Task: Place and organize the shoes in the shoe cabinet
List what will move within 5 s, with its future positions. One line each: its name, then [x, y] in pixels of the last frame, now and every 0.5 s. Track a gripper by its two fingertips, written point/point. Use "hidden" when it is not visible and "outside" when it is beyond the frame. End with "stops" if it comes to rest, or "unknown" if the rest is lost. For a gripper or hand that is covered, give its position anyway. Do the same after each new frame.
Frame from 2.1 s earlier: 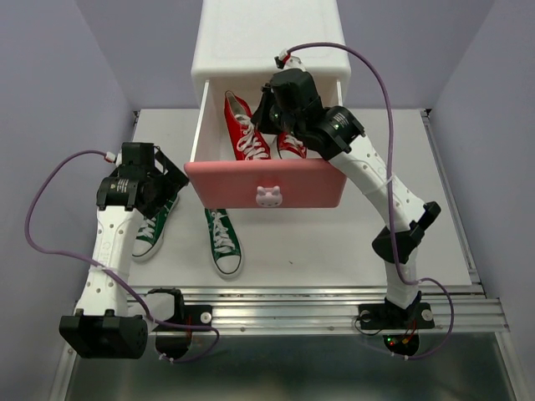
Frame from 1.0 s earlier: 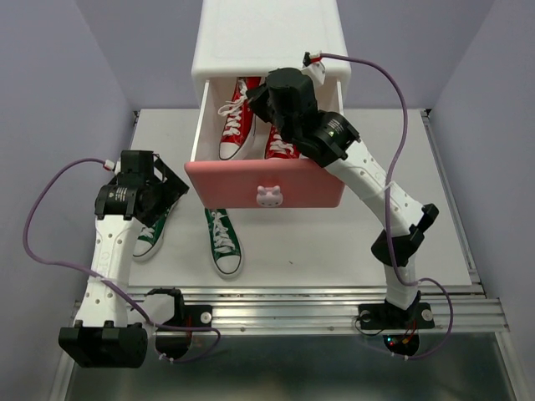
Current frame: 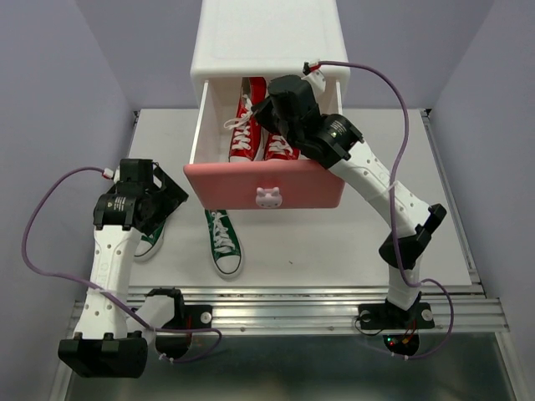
red sneaker: [248, 123] [248, 124] [249, 124] [249, 124] [249, 124] [249, 124] [249, 124] [249, 124] [247, 112] stops
red sneaker: [283, 132] [283, 132] [283, 132] [283, 132] [283, 132] [283, 132] [283, 132] [283, 132] [278, 122] stops
dark pink drawer: [269, 146] [268, 148] [269, 147] [269, 146] [269, 146] [269, 146] [269, 146] [269, 146] [264, 137] [266, 136] [271, 138]
robot's left gripper: [161, 221]/[184, 199] [161, 223]/[184, 201] [162, 222]/[185, 199] [164, 218]/[186, 196] [163, 203]/[185, 181] [156, 216]/[180, 194] [165, 221]/[189, 201] [178, 206]/[203, 193] [180, 171]/[204, 156] [218, 179]/[244, 167] [220, 192]/[244, 176]
robot's right gripper: [250, 109]/[250, 109] [244, 110]/[245, 111] [235, 108]/[256, 125] [233, 81]/[262, 92] [259, 57]/[294, 65] [294, 15]/[325, 30] [282, 13]/[309, 28] [282, 14]/[310, 29] [284, 21]/[313, 34] [287, 26]/[316, 40] [287, 27]/[316, 41]

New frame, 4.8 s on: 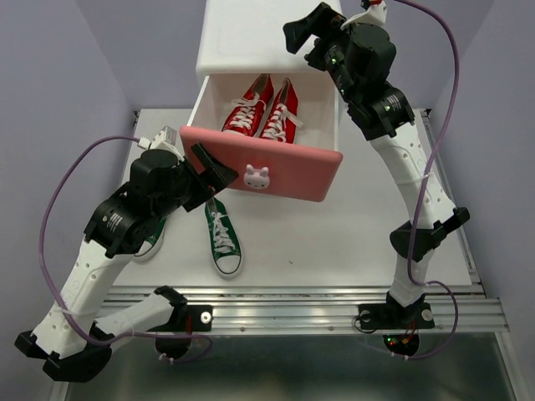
red sneaker: [247, 112] [254, 117] [255, 114] [254, 95] hidden hidden hidden hidden hidden hidden hidden
red sneaker: [279, 119] [288, 124] [289, 120] [288, 100] hidden hidden hidden hidden hidden hidden hidden
dark pink drawer: [264, 136] [280, 140] [283, 137] [283, 122] [277, 106] stops
robot's left gripper: [213, 188]/[237, 173] [239, 190]/[269, 180] [245, 189]/[276, 178] [249, 166]/[276, 147] [236, 137]/[259, 116] [236, 137]/[260, 118] [255, 179]/[282, 166] [265, 189]/[291, 181] [257, 185]/[284, 179] [257, 154]/[285, 147] [257, 171]/[285, 164]

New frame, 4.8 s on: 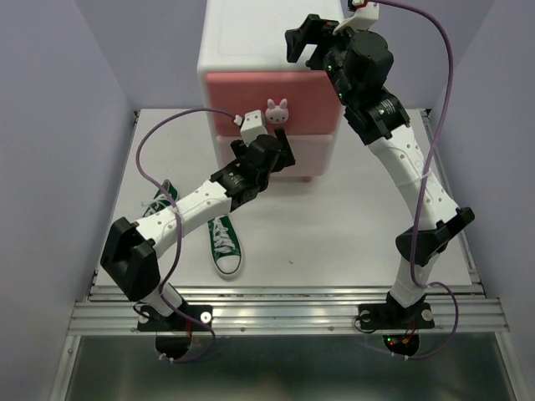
light pink drawer: [274, 155] [274, 155] [274, 155] [274, 155] [276, 166] [277, 188] [277, 197] stops
robot's left gripper: [258, 155]/[287, 148] [259, 173]/[287, 167] [262, 171]/[288, 166] [266, 165]/[283, 162] [268, 183]/[286, 180] [269, 239]/[289, 239] [268, 280]/[299, 281] [278, 256]/[311, 249] [226, 165]/[254, 146] [197, 185]/[220, 164] [208, 203]/[228, 181]
robot's right gripper: [288, 34]/[322, 36] [287, 33]/[321, 36] [287, 32]/[321, 35] [287, 33]/[321, 36] [287, 34]/[321, 37] [288, 36]/[321, 38] [288, 37]/[321, 39] [293, 43]/[327, 44] [295, 47]/[329, 48] [299, 49]/[333, 52] [306, 50]/[340, 55]

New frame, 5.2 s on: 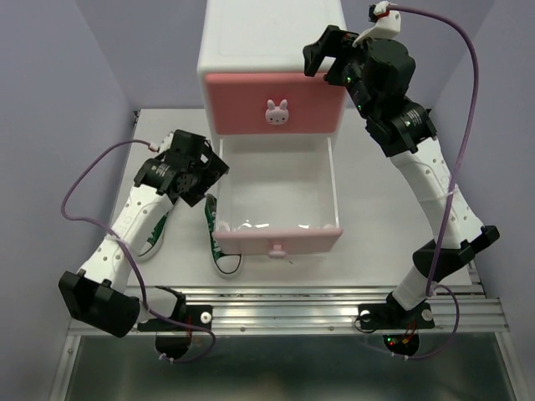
green sneaker: [223, 238] [223, 238] [223, 238] [223, 238] [223, 238] [207, 239] [182, 181] [191, 146] [259, 164] [285, 175] [298, 177]
robot's left gripper: [204, 194]/[225, 173] [189, 186]/[210, 162] [184, 207]/[205, 184] [193, 208]/[212, 194] [216, 216]/[216, 216] [192, 220]/[192, 220] [147, 178]/[147, 178] [159, 113]/[159, 113] [239, 134]/[239, 134] [271, 148]/[271, 148] [291, 148]/[291, 148]
robot's right gripper: [306, 50]/[340, 56] [313, 52]/[348, 56] [341, 47]/[380, 54] [347, 40]/[387, 49] [344, 52]/[383, 59] [342, 57]/[382, 62] [339, 62]/[378, 66] [343, 67]/[382, 71] [339, 75]/[378, 79] [344, 84]/[382, 88] [344, 90]/[382, 93]

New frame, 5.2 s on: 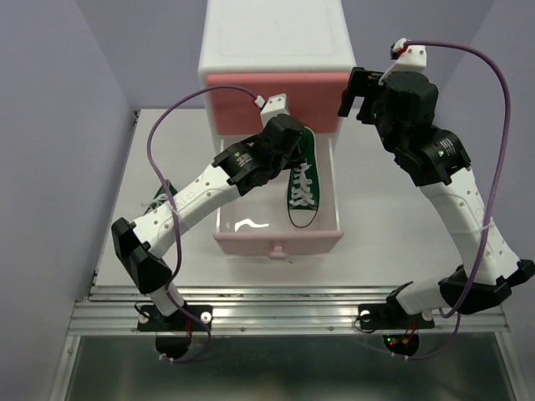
green sneaker: [303, 178] [301, 181] [304, 194] stops
robot's left gripper: [298, 151]/[298, 151] [296, 155]/[296, 155] [302, 172]/[302, 172] [304, 175]/[304, 175] [296, 179]/[313, 175] [285, 181]/[312, 175] [206, 164]/[235, 145] [153, 195]/[176, 173] [136, 219]/[156, 198] [141, 227]/[160, 207] [140, 216]/[157, 195]
robot's right gripper: [346, 91]/[384, 94] [347, 90]/[385, 94] [347, 93]/[385, 97] [347, 95]/[386, 98] [347, 95]/[385, 98] [347, 95]/[385, 98] [348, 103]/[385, 106] [343, 102]/[380, 105] [337, 106]/[374, 107] stops

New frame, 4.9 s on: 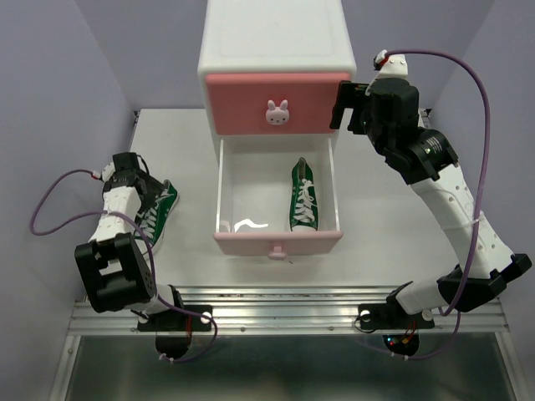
green sneaker: [154, 221] [155, 222] [156, 215] [172, 174] [206, 129] [259, 141] [271, 180] [273, 189] [277, 193] [272, 190] [271, 192]
robot's left gripper: [140, 218]/[158, 196] [147, 220]/[160, 202] [152, 214]/[152, 214] [145, 163]/[145, 163] [191, 115]/[191, 115] [257, 130]/[257, 130] [265, 179]/[265, 178] [268, 183]/[268, 183] [274, 182]/[274, 182] [267, 180]/[267, 179] [267, 184]/[267, 184]
robot's right gripper: [335, 107]/[372, 109] [335, 107]/[371, 110] [334, 107]/[369, 111] [334, 107]/[370, 111] [335, 105]/[370, 109] [336, 109]/[372, 113] [337, 115]/[373, 118] [336, 122]/[371, 123] [338, 120]/[374, 122] [337, 121]/[372, 122] [334, 123]/[370, 123]

